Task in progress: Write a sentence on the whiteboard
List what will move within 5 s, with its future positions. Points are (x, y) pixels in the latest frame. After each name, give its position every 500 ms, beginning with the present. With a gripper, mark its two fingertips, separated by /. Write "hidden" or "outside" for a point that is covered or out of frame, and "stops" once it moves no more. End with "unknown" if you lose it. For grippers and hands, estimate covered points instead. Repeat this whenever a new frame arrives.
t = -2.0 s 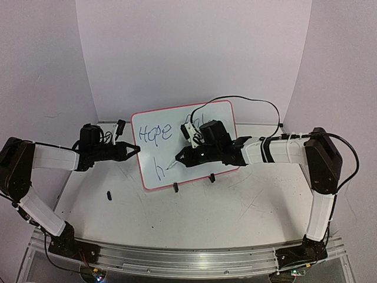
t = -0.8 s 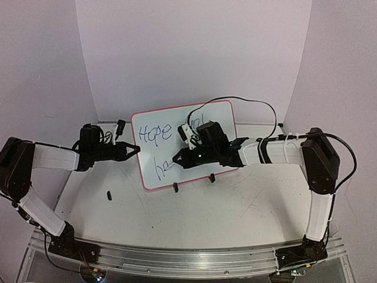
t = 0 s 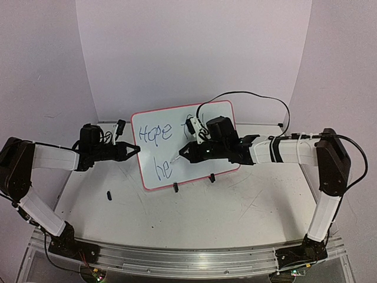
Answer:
white marker pen: (180, 156) (183, 153) (182, 153) (183, 154) (183, 162) (184, 166) (183, 159) (183, 155) (187, 160) (192, 154) (192, 150)
right gripper: (179, 152)/(180, 154) (182, 148)/(183, 151) (181, 149)/(182, 151) (183, 149)/(183, 152) (182, 157)/(182, 160) (182, 161)/(183, 164) (183, 154)/(183, 157) (182, 150)/(183, 153) (186, 155)/(187, 157) (192, 149)/(192, 152) (191, 146)/(192, 149)

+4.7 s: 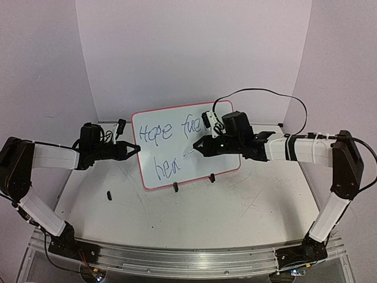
white marker pen: (193, 150) (190, 151) (188, 152) (189, 155) (192, 163) (190, 151) (196, 147) (195, 150) (197, 164) (196, 156) (193, 153)
right gripper: (193, 145)/(194, 148) (190, 146)/(190, 149) (187, 147)/(188, 150) (188, 151)/(189, 154) (191, 158)/(191, 161) (190, 147)/(190, 149) (195, 143)/(196, 146) (194, 145)/(195, 148) (196, 159)/(197, 162) (195, 151)/(196, 154) (192, 148)/(192, 151)

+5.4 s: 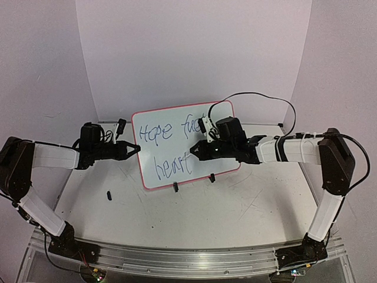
white marker pen: (191, 154) (206, 146) (207, 150) (204, 152) (202, 155) (208, 159) (207, 162) (206, 164) (214, 159) (213, 161) (215, 149)
right gripper: (190, 149)/(190, 152) (206, 141)/(206, 144) (206, 145)/(207, 148) (202, 147)/(203, 150) (200, 150)/(201, 153) (206, 155)/(207, 158) (206, 157)/(206, 160) (205, 159)/(205, 162) (213, 155)/(213, 158) (212, 157)/(213, 160) (215, 144)/(216, 147)

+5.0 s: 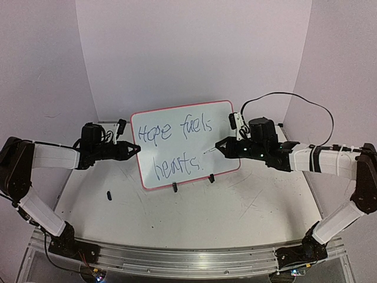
white marker pen: (215, 149) (219, 148) (223, 143) (224, 147) (224, 147) (223, 147) (223, 146) (220, 144) (208, 143) (198, 155) (195, 160)
dark blue marker cap: (109, 196) (109, 196) (109, 196) hidden hidden hidden (107, 193) (124, 185) (156, 186) (173, 174) (176, 175)
left gripper: (140, 147)/(140, 150) (127, 148)/(125, 153) (106, 186)/(95, 194) (114, 200)/(100, 206) (113, 197)/(101, 201) (112, 193)/(100, 197) (109, 193)/(104, 195) (125, 183)/(124, 186) (158, 183)/(156, 187) (175, 172)/(174, 175) (178, 173)/(177, 176)
right gripper: (215, 144)/(216, 147) (219, 143)/(219, 146) (223, 139)/(223, 142) (224, 142)/(224, 146) (224, 142)/(225, 146) (224, 142)/(225, 146) (224, 142)/(224, 145) (221, 139)/(221, 143) (210, 136)/(210, 140) (199, 148)/(199, 152) (195, 153)/(195, 158)

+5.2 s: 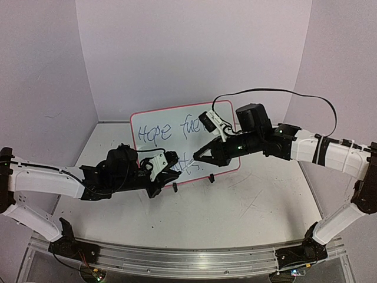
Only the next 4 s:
white marker pen: (194, 162) (189, 164) (185, 168) (181, 174) (195, 179) (237, 192) (244, 202) (244, 198) (244, 198)
dark blue marker cap: (177, 175) (176, 176) (175, 176) (172, 182) (187, 186) (230, 198) (236, 208) (233, 205) (233, 205)
left gripper: (179, 173)/(178, 176) (177, 174)/(177, 177) (178, 174)/(176, 177) (172, 177)/(173, 181) (165, 155)/(179, 173) (156, 144)/(170, 156) (147, 137)/(162, 145) (115, 113)/(136, 115) (92, 75)/(114, 67)
right gripper: (194, 154)/(194, 159) (190, 156)/(190, 160) (184, 161)/(186, 166) (181, 167)/(182, 171) (197, 171)/(199, 174) (240, 185)/(244, 189) (250, 190)/(257, 196) (268, 155)/(281, 165) (310, 97)/(316, 117)

